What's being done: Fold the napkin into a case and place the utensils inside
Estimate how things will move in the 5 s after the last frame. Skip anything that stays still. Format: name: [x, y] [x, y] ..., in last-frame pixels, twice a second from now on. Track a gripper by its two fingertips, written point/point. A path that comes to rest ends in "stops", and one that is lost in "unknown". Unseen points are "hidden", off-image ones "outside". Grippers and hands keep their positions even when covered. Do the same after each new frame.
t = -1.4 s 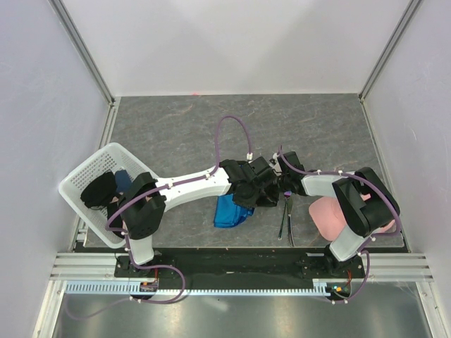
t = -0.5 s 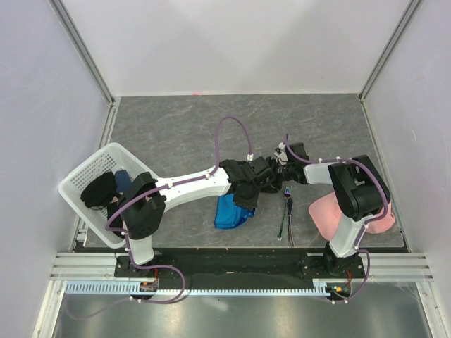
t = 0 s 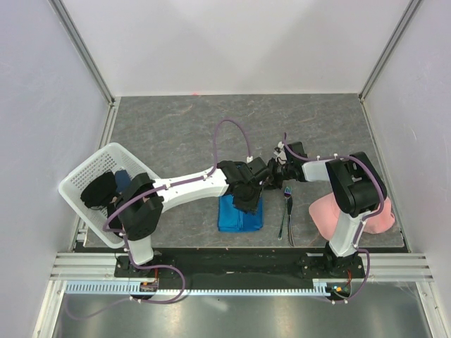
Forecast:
blue cloth napkin: [240, 209] [241, 206] [241, 203] [240, 201] [235, 201] [233, 201] [230, 203] [230, 203] [236, 200] [244, 197] [249, 198]
robot's left gripper: [248, 211]/[255, 213] [231, 179]/[231, 179] [232, 182]/[232, 182] [235, 182]/[235, 182] [234, 182]/[234, 182] [224, 188]/[234, 186] [228, 198]/[241, 196] [233, 205]/[233, 205] [239, 206]/[242, 205] [234, 195]/[235, 195] [245, 206]/[245, 206]
robot's right gripper: [254, 186]/[254, 187] [254, 184]/[254, 184] [250, 182]/[250, 182] [237, 183]/[237, 183] [236, 187]/[236, 187] [235, 186]/[235, 186] [234, 188]/[234, 188] [235, 189]/[235, 189] [247, 184]/[247, 184] [252, 179]/[252, 179] [252, 180]/[252, 180]

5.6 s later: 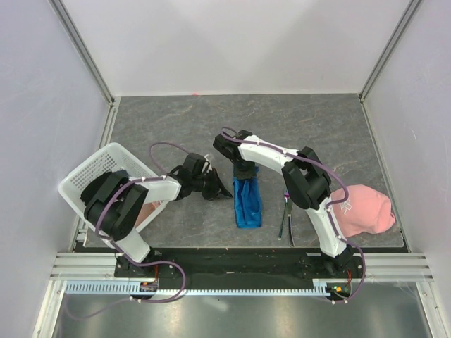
robot's left gripper: [232, 196]/[232, 196] [235, 193]/[235, 193] [222, 192]/[222, 192] [212, 181]/[212, 181] [218, 168]/[218, 168] [249, 166]/[249, 166] [235, 170]/[235, 170] [232, 174]/[232, 174] [228, 156]/[231, 155] [208, 166]/[211, 164] [208, 169]/[211, 167]
robot's right gripper: [248, 183]/[251, 183] [234, 177]/[245, 175] [232, 176]/[239, 174] [228, 176]/[238, 175] [230, 174]/[243, 174] [253, 177]/[258, 179] [251, 200]/[253, 201] [250, 213]/[251, 213] [238, 173]/[245, 174] [220, 164]/[234, 164] [223, 169]/[235, 167]

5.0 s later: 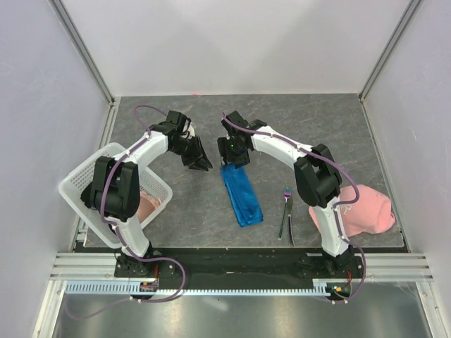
robot's left gripper: [208, 169]/[211, 167] [207, 172]/[211, 170] [208, 175]/[211, 173] [213, 173]/[217, 171] [227, 173]/[231, 172] [229, 178]/[233, 178] [231, 177]/[231, 177] [231, 174]/[231, 174] [233, 174]/[233, 174] [232, 179]/[232, 179] [229, 178]/[229, 178]
robot's right gripper: [223, 169]/[235, 167] [228, 172]/[234, 171] [229, 172]/[232, 171] [232, 169]/[232, 169] [239, 170]/[239, 170] [239, 170]/[239, 170] [239, 170]/[239, 170] [239, 175]/[239, 175] [238, 179]/[238, 179] [236, 172]/[236, 172] [231, 173]/[231, 173]

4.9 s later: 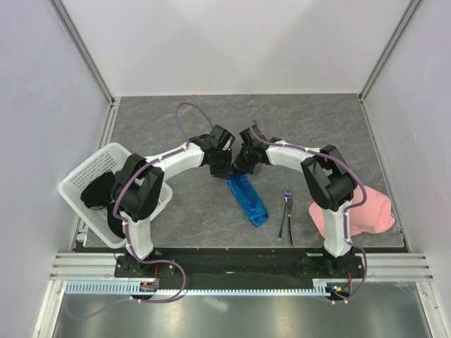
blue cloth napkin: [247, 198] [248, 199] [245, 198] [245, 199] [240, 200] [240, 200] [241, 201] [241, 202] stops
robot's left gripper: [230, 178]/[230, 178] [225, 179]/[227, 179] [224, 174]/[227, 174] [228, 174]/[228, 174] [222, 176]/[222, 176] [223, 176]/[223, 176] [224, 176]/[224, 176] [224, 176]/[224, 176] [225, 177]/[225, 177] [227, 178]/[227, 178] [225, 185]/[225, 185]
robot's right gripper: [232, 173]/[232, 173] [229, 175]/[233, 176] [231, 177]/[231, 177] [229, 178]/[229, 178] [223, 178]/[225, 179] [223, 179]/[228, 181] [227, 177]/[227, 177] [222, 182]/[222, 182] [230, 178]/[231, 178] [224, 183]/[224, 183] [234, 178]/[235, 179]

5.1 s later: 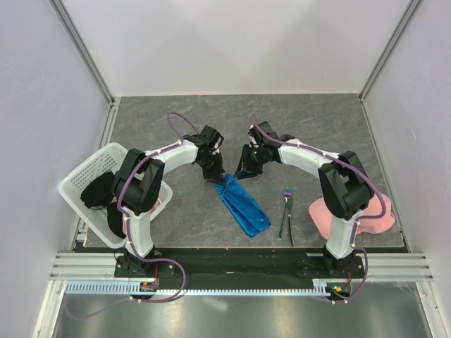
robot's left gripper: [225, 185]/[225, 185] [221, 181]/[226, 180] [225, 202]/[225, 202] [231, 215]/[231, 215] [236, 218]/[236, 218] [234, 198]/[234, 198] [241, 196]/[241, 196] [238, 196]/[238, 196] [230, 179]/[233, 178] [221, 176]/[224, 175] [221, 181]/[225, 181]
robot's right gripper: [235, 177]/[238, 178] [247, 193]/[257, 193] [253, 205]/[261, 203] [257, 209]/[257, 209] [249, 220]/[249, 220] [252, 224]/[252, 224] [249, 220]/[249, 220] [242, 200]/[243, 200] [238, 204]/[238, 204] [233, 190]/[234, 190] [228, 188]/[230, 188]

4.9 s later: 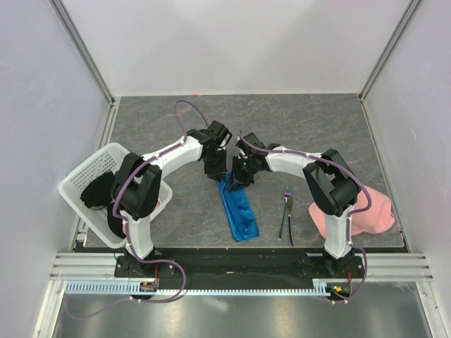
blue cloth napkin: [238, 208] [238, 208] [236, 208] [235, 204] [235, 205] [235, 207] [235, 209] [216, 204] [210, 208] [215, 209] [218, 208]
robot's left gripper: [221, 181]/[225, 180] [223, 183]/[224, 182] [224, 184]/[224, 184] [207, 165]/[208, 165] [198, 174]/[198, 174] [196, 176]/[197, 176] [194, 180]/[194, 180] [190, 185]/[190, 185] [185, 188]/[185, 188] [195, 191]/[195, 191] [207, 185]/[207, 185]
robot's right gripper: [229, 189]/[231, 189] [228, 187]/[229, 187] [226, 187]/[226, 187] [226, 188]/[235, 189] [221, 200]/[234, 197] [222, 206]/[235, 201] [232, 204]/[232, 204] [211, 199]/[211, 199] [203, 206]/[203, 206] [210, 204]/[211, 205] [219, 200]/[225, 203]

